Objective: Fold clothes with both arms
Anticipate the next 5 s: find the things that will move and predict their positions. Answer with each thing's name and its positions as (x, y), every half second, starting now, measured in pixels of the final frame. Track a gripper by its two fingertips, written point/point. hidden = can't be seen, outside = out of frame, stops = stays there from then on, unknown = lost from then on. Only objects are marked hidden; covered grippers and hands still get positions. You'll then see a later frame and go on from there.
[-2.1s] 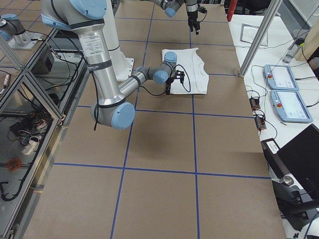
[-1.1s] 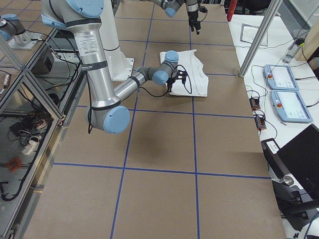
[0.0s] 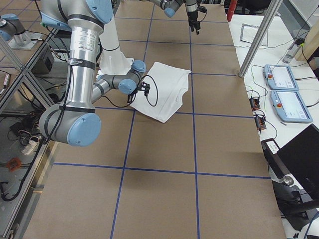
white shirt: (161, 91) (149, 93) (144, 94) (144, 94) (144, 94) (144, 94) (144, 94) (144, 94) (144, 94) (148, 91) (152, 88)
robot's left gripper: (193, 32)/(198, 35) (192, 32)/(197, 35) (191, 34)/(196, 37) (186, 38)/(190, 41) (172, 49)/(177, 52) (156, 60)/(161, 63) (150, 63)/(154, 67) (149, 64)/(153, 68) (150, 66)/(153, 68) (152, 67)/(152, 67) (158, 65)/(158, 65)
robot's right gripper: (130, 102)/(130, 102) (110, 98)/(110, 98) (112, 90)/(111, 94) (142, 69)/(138, 80) (163, 67)/(159, 78) (166, 68)/(164, 79) stops

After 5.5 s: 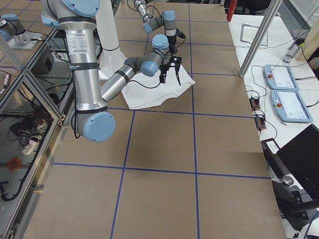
white shirt: (157, 85) (167, 82) (178, 78) (188, 74) stops
robot's left gripper: (173, 59)/(173, 59) (192, 57)/(192, 57) (208, 54)/(208, 54) (215, 56)/(215, 56) (215, 52)/(218, 55) (209, 47)/(213, 50) (200, 38)/(203, 42) (193, 32)/(195, 36) (191, 33)/(193, 36) stops
robot's right gripper: (167, 71)/(164, 83) (167, 71)/(165, 82) (168, 72)/(165, 83) (169, 70)/(166, 82) (171, 69)/(168, 81) (172, 69)/(170, 80) (170, 69)/(171, 78) (164, 73)/(166, 81) (158, 71)/(161, 79) (158, 72)/(161, 78) (158, 74)/(161, 81)

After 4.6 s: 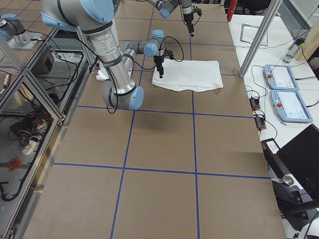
robot's left gripper: (190, 33)/(192, 37) (190, 34)/(192, 38) (190, 35)/(192, 38) (189, 35)/(191, 39) (188, 36)/(190, 40) (187, 38)/(190, 41) (187, 39)/(189, 42) stops
robot's right gripper: (158, 72)/(161, 78) (158, 75)/(161, 81) (158, 77)/(161, 84) (158, 79)/(160, 85) (158, 81)/(161, 87) (160, 83)/(163, 90) (160, 88)/(163, 94) (168, 78)/(170, 85) (178, 76)/(181, 83) (180, 81)/(183, 87) (180, 84)/(183, 90)

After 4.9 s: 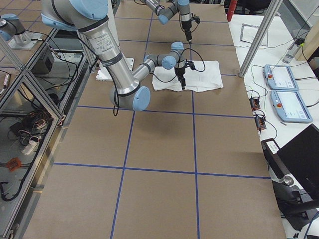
robot's left gripper: (188, 41)/(190, 44) (188, 41)/(190, 45) (188, 42)/(190, 45) (184, 44)/(186, 48) (168, 52)/(172, 55) (158, 59)/(162, 62) (158, 60)/(161, 63) (159, 62)/(159, 62) (159, 61)/(159, 61) (159, 60)/(159, 60) (158, 58)/(159, 58)
robot's right gripper: (180, 83)/(183, 89) (182, 86)/(185, 93) (185, 93)/(190, 100) (183, 85)/(188, 92) (177, 76)/(179, 85) (174, 74)/(176, 84) (174, 74)/(176, 83) (174, 74)/(175, 83) (168, 72)/(168, 82) (163, 75)/(159, 83) (157, 77)/(152, 85)

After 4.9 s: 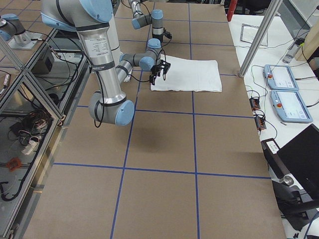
robot's right gripper: (158, 77)/(154, 85) (154, 78)/(148, 85) (153, 81)/(147, 88) (152, 82)/(146, 89) (152, 82)/(146, 88) stops

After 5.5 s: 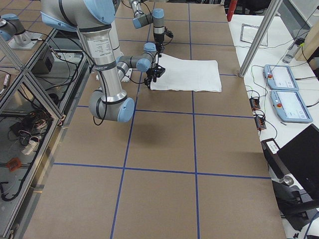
white shirt: (186, 75) (187, 74) (187, 74) (187, 74) (184, 73) (177, 71) (170, 69) (174, 69) (180, 69) (184, 69) (187, 69)
robot's left gripper: (160, 57)/(160, 58) (160, 57)/(160, 58) (160, 57)/(160, 58) (160, 57)/(160, 58) (157, 54)/(158, 54) (147, 50)/(148, 50) (144, 48)/(144, 48) (163, 45)/(163, 45) (182, 47)/(183, 48) (192, 49)/(193, 49) (197, 50)/(198, 50)
robot's right gripper: (154, 83)/(149, 88) (155, 83)/(151, 87) (154, 84)/(153, 85) (154, 83)/(154, 84) (153, 79)/(152, 80) (143, 76)/(142, 76) (140, 71)/(140, 72) (156, 69)/(156, 69) (180, 67)/(180, 68) (193, 70)/(192, 70) (195, 72)/(195, 72)

